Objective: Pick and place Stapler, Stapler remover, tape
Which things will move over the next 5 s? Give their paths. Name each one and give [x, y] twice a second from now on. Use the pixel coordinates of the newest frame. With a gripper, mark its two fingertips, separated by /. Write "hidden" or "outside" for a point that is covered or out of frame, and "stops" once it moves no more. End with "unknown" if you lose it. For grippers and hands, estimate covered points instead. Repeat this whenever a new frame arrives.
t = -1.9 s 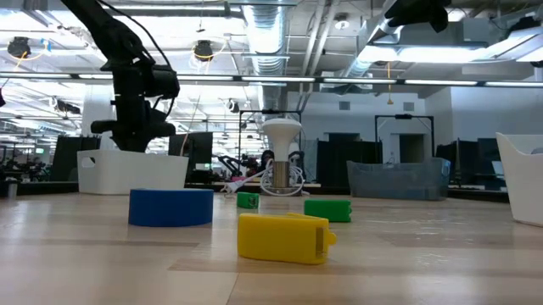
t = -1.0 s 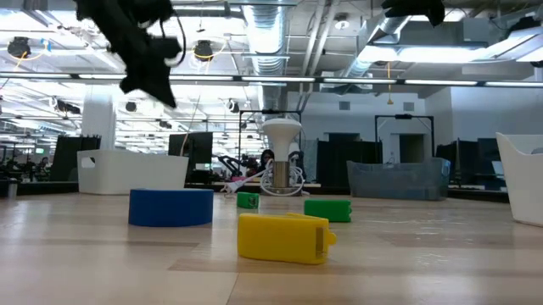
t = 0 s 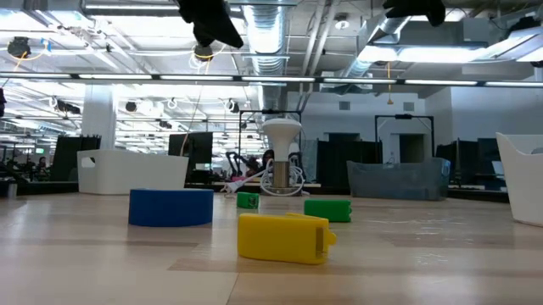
small green staple remover: [248, 201] [248, 201] [248, 201] [248, 201] [248, 201] [248, 201] [247, 198] [240, 197] [232, 199] stops
robot's left gripper: [240, 46]/[240, 46] [240, 53]/[240, 53] [196, 31]/[196, 30] [158, 46]/[158, 46] [154, 46]/[154, 46] [148, 41]/[148, 41] stops
robot's right gripper: [383, 8]/[385, 15] [382, 18]/[384, 26] [350, 24]/[351, 30] [308, 22]/[311, 28] [284, 59]/[289, 64] [258, 94]/[266, 100] [241, 157]/[269, 170] [222, 194]/[254, 206] [195, 172]/[222, 189] [205, 176]/[227, 189] [178, 105]/[192, 119]

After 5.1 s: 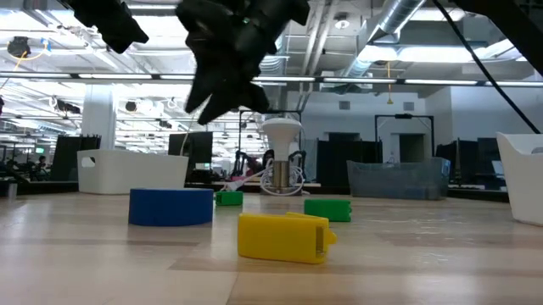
robot's left gripper: [147, 41]/[147, 41] [147, 42]/[147, 42] [149, 43]/[149, 43] [150, 46]/[150, 46] [150, 46]/[150, 46] [150, 46]/[150, 46] [148, 48]/[148, 48] [141, 56]/[141, 56] stops
robot's right gripper: [188, 110]/[198, 121] [212, 131]/[206, 130] [231, 176]/[220, 173] [237, 203]/[226, 199] [234, 207]/[229, 205] [216, 186]/[216, 186] [205, 146]/[205, 147] [208, 147]/[208, 147] [210, 122]/[210, 122] [225, 109]/[225, 109] [267, 93]/[267, 93]

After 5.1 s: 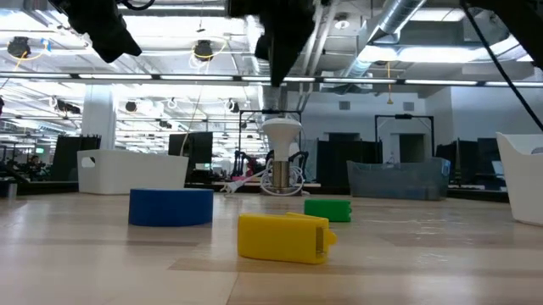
robot's right gripper: [276, 87]/[276, 87] [288, 52]/[288, 52] outside outside [363, 44]/[363, 44] [376, 135]/[376, 135] [346, 150]/[347, 150] [353, 118]/[352, 123] [377, 98]/[373, 117] [359, 151]/[359, 172] [348, 203]/[351, 215]

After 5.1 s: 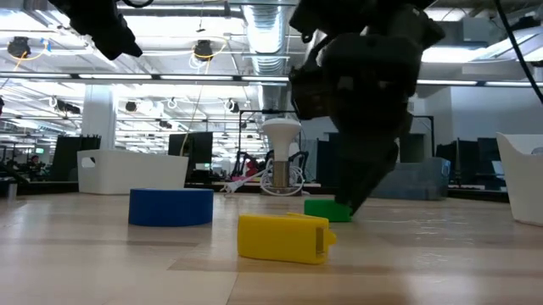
green stapler: [327, 210] [327, 210] [327, 210] [327, 210] [327, 210] [325, 207] [321, 200] [317, 192] [333, 147] [358, 121] [381, 139]
robot's right gripper: [340, 202]/[344, 215] [326, 201]/[336, 213] [324, 201]/[334, 212] [330, 207]/[340, 218] [333, 216]/[342, 225] [331, 219]/[333, 221] [324, 214]/[328, 218] [318, 201]/[321, 204] [331, 145]/[334, 147] [359, 121]/[361, 122] [373, 129]/[375, 129]

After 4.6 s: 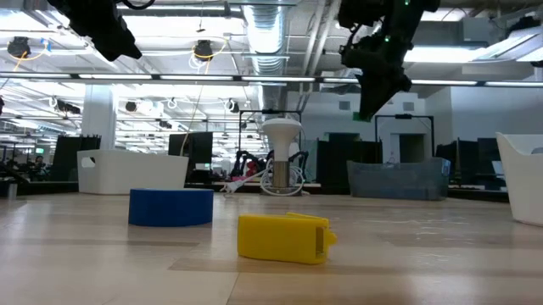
green stapler: [363, 117] [386, 144] [404, 166] hidden hidden hidden hidden hidden hidden hidden hidden
robot's left gripper: [140, 57]/[140, 57] [140, 57]/[140, 57] [140, 57]/[140, 57] [140, 57]/[140, 57] [140, 57]/[140, 57] [141, 57]/[141, 57] [141, 56]/[141, 56] [140, 52]/[140, 52] [146, 83]/[146, 83] [192, 56]/[192, 56] [190, 92]/[190, 92]
robot's right gripper: [361, 119]/[364, 120] [377, 137]/[380, 137] [404, 167]/[407, 167] [405, 167]/[410, 167] [404, 168]/[412, 167] [374, 155]/[377, 159] [306, 70]/[309, 78] [287, 62]/[291, 67] [336, 40]/[337, 40] [370, 29]/[371, 29] [390, 30]/[390, 30]

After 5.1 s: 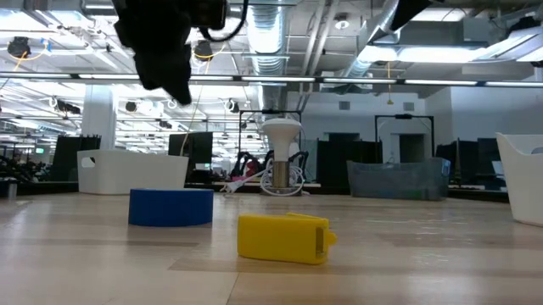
blue tape roll: [171, 208] [171, 208] [170, 208] [172, 197] [213, 126] [277, 33] [293, 15] [292, 19] [291, 24] [290, 29] [286, 32]
robot's left gripper: [186, 102]/[186, 101] [181, 148]/[182, 138] [169, 204]/[170, 201] [175, 213]/[175, 212] [222, 140]/[223, 138] [277, 60]/[278, 59] [294, 26]/[295, 24] [291, 33]/[292, 31] [290, 37]/[291, 35] [289, 40]/[290, 38] [287, 42]/[288, 40]
robot's right gripper: [392, 30]/[392, 30] [399, 31]/[399, 31] [404, 27]/[404, 27] [405, 26]/[405, 26] [421, 22]/[421, 22] [441, 2]/[441, 2] [401, 7]/[401, 7] [350, 14]/[348, 24] outside/[317, 13] outside/[304, 19] outside/[293, 19]

